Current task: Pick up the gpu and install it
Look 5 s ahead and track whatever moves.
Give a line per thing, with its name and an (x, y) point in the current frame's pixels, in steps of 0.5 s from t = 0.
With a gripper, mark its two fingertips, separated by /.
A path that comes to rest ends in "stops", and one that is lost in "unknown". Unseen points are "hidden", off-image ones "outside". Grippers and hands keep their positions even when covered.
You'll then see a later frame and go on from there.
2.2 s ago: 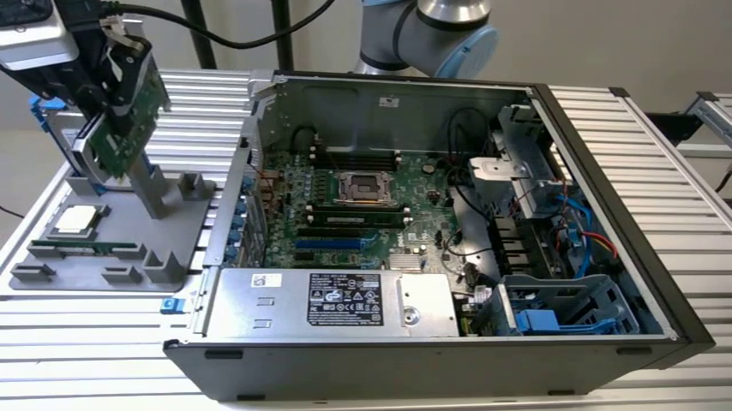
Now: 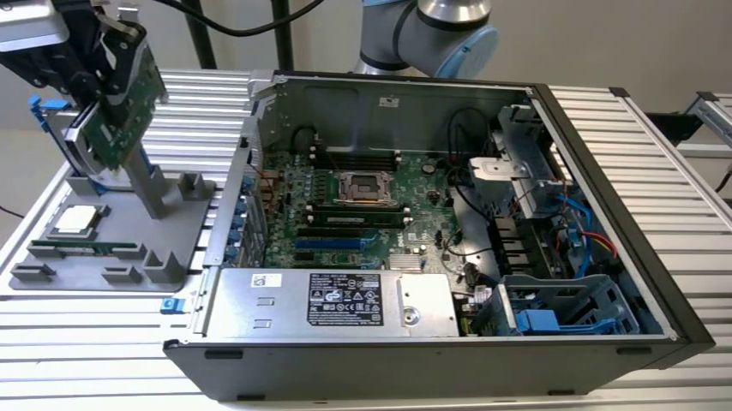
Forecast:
green graphics card: (117, 116) (115, 115) (114, 113) (114, 111) (113, 110) (112, 108) (112, 108) (115, 108) (120, 108) (125, 109) (130, 110)
gripper: (109, 122)/(109, 122) (108, 120)/(108, 120) (107, 119)/(107, 119) (107, 118)/(107, 118) (107, 117)/(107, 117) (106, 116)/(106, 116) (105, 115)/(105, 115) (106, 115)/(106, 115) (110, 115)/(110, 115) (117, 115)/(117, 115) (123, 115)/(123, 115)

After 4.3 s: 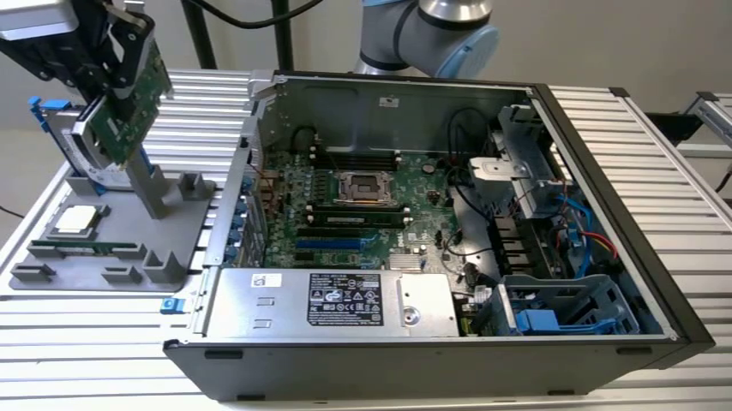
green graphics card: (122, 108) (128, 109) (134, 110) (139, 111) (145, 111) (150, 111) (156, 112) (161, 112) (166, 112) (171, 113) (176, 113)
gripper: (114, 115)/(114, 115) (121, 115)/(121, 115) (127, 116)/(127, 116) (132, 116)/(132, 116) (138, 116)/(138, 116) (143, 116)/(143, 116) (148, 116)/(148, 116) (153, 116)/(153, 116) (158, 116)/(158, 116) (164, 117)/(164, 117) (169, 117)/(169, 117)

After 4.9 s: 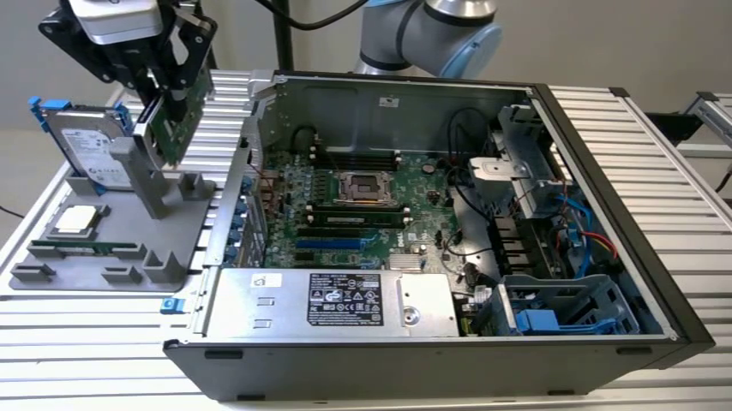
green graphics card: (175, 113) (180, 113) (184, 114) (189, 114) (194, 115) (199, 115) (204, 115) (209, 115) (214, 115) (218, 116) (222, 116)
gripper: (168, 117)/(168, 117) (173, 117)/(173, 117) (178, 117)/(178, 117) (183, 117)/(183, 117) (188, 117)/(188, 117) (193, 117)/(193, 117) (198, 117)/(198, 117) (203, 117)/(203, 117) (208, 118)/(208, 118) (213, 118)/(213, 118) (218, 118)/(218, 118)

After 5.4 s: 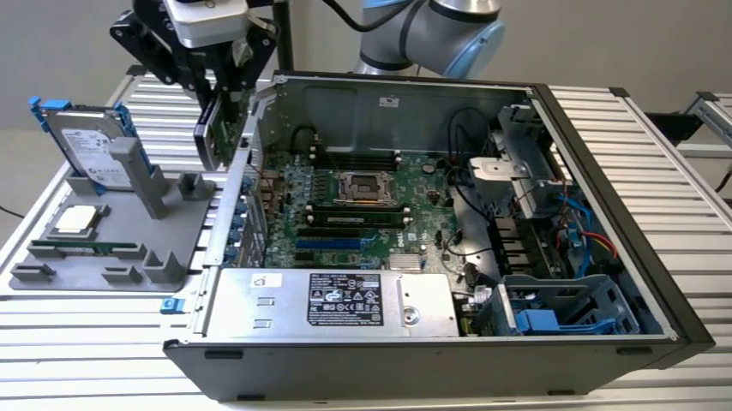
green graphics card: (225, 116) (230, 116) (234, 116) (238, 117) (243, 117) (248, 117) (253, 118) (258, 118) (263, 118) (267, 118) (272, 118)
gripper: (222, 118)/(222, 118) (227, 118)/(227, 118) (233, 118)/(233, 118) (238, 118)/(238, 118) (243, 118)/(243, 118) (248, 119)/(248, 119) (254, 119)/(254, 119) (260, 119)/(260, 119) (266, 119)/(266, 119) (271, 119)/(271, 119) (276, 119)/(276, 119)

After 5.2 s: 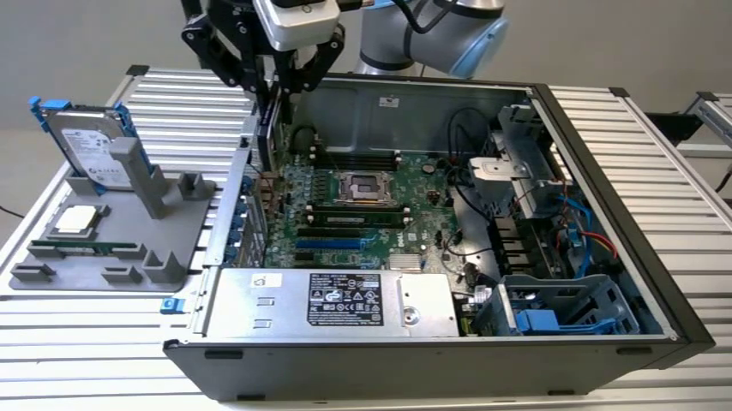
green graphics card: (273, 118) (278, 118) (284, 119) (289, 119) (294, 119) (299, 119) (304, 119) (309, 119) (315, 119) (320, 119) (325, 119)
gripper: (278, 119)/(278, 119) (282, 119)/(282, 119) (287, 119)/(287, 119) (292, 120)/(292, 120) (296, 120)/(296, 120) (301, 120)/(301, 120) (306, 120)/(306, 120) (311, 120)/(311, 120) (316, 120)/(316, 120) (321, 120)/(321, 120) (326, 120)/(326, 120)

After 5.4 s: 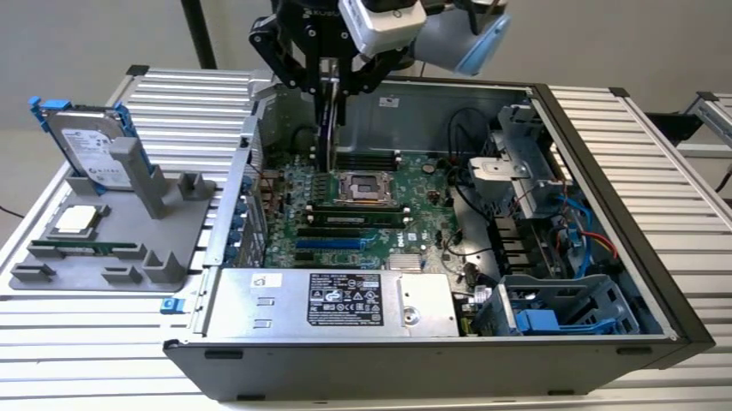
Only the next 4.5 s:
green graphics card: (328, 119) (334, 119) (340, 119) (345, 119) (351, 120) (356, 120) (362, 120) (367, 120) stops
gripper: (330, 120)/(330, 120) (335, 121)/(335, 121) (340, 121)/(340, 121) (345, 121)/(345, 121) (350, 121)/(350, 121) (355, 121)/(355, 121) (360, 121)/(360, 121) (366, 121)/(366, 121) stops

